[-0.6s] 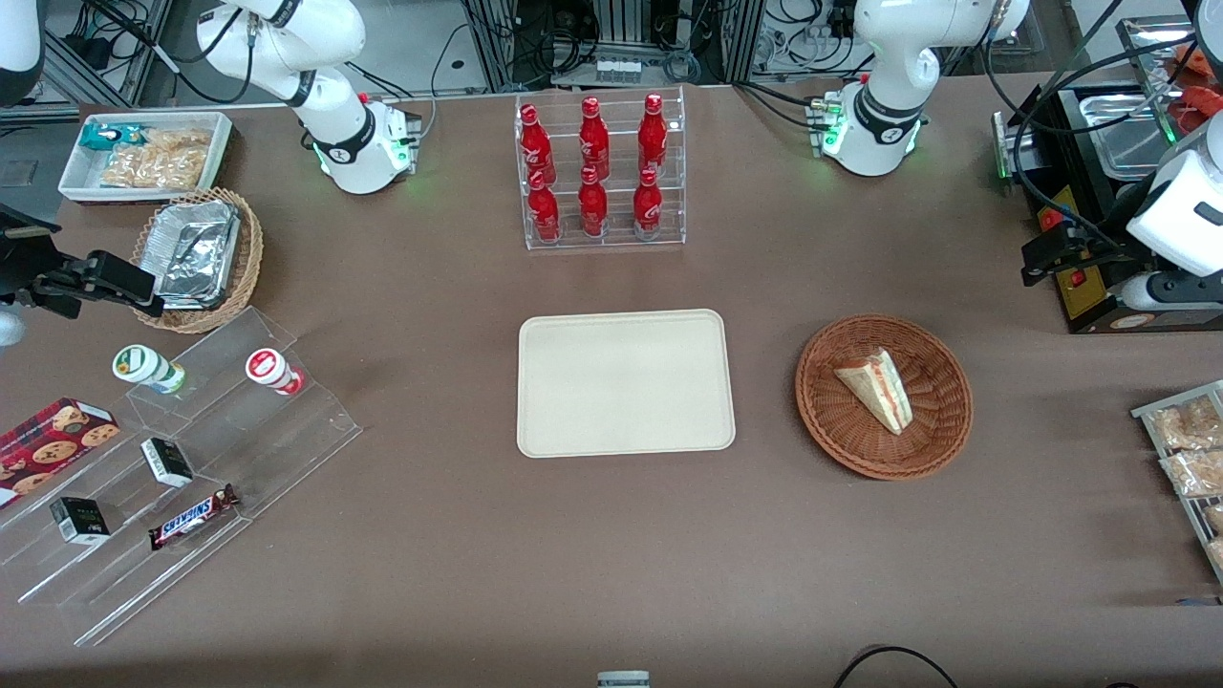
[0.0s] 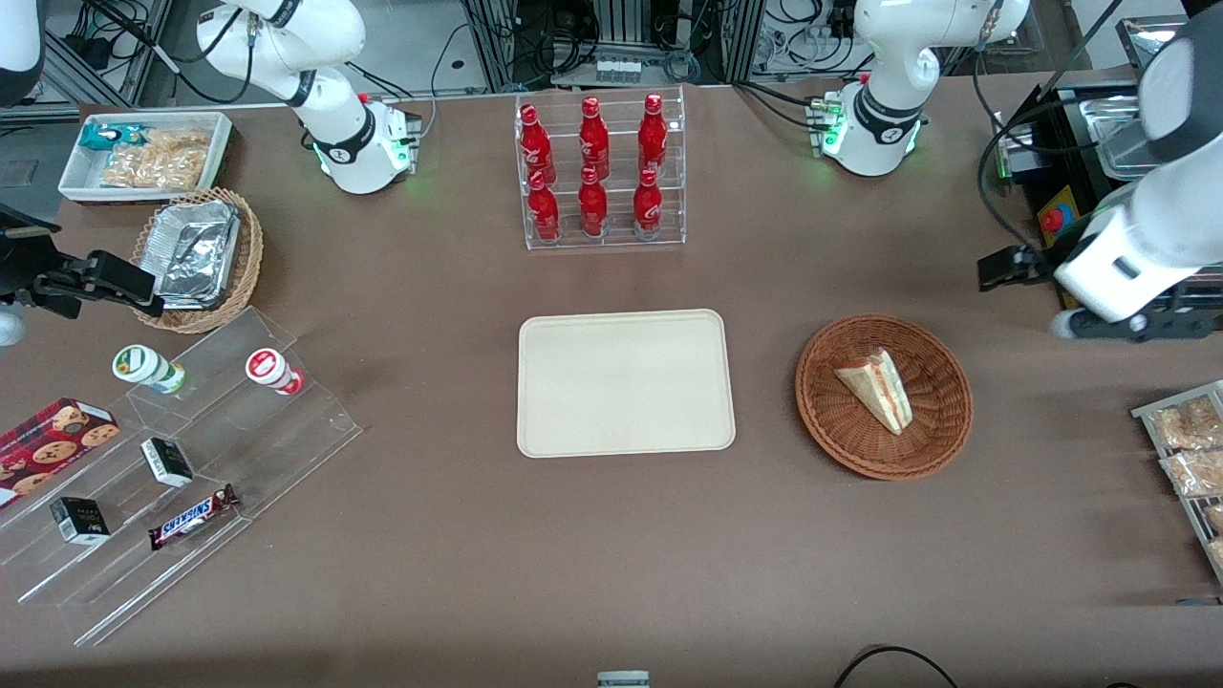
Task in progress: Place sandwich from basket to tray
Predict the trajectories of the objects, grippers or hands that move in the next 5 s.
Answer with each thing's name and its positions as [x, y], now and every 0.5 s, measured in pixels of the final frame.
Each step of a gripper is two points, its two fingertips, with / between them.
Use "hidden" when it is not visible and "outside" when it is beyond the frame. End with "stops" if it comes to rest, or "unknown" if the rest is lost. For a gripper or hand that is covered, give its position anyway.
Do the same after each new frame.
wrapped triangular sandwich: [877, 388] [877, 390] [877, 392] [879, 396] [879, 396] [861, 398] [772, 398] [682, 399] [633, 392] [629, 388] [625, 385]
gripper: [986, 284]/[1060, 284] [918, 336]/[980, 339] [874, 358]/[928, 349] [866, 384]/[900, 350] [863, 394]/[889, 357] [870, 381]/[883, 367] [793, 377]/[803, 373] [675, 374]/[683, 371] [623, 362]/[631, 360] [615, 367]/[635, 364] [620, 367]/[675, 355]

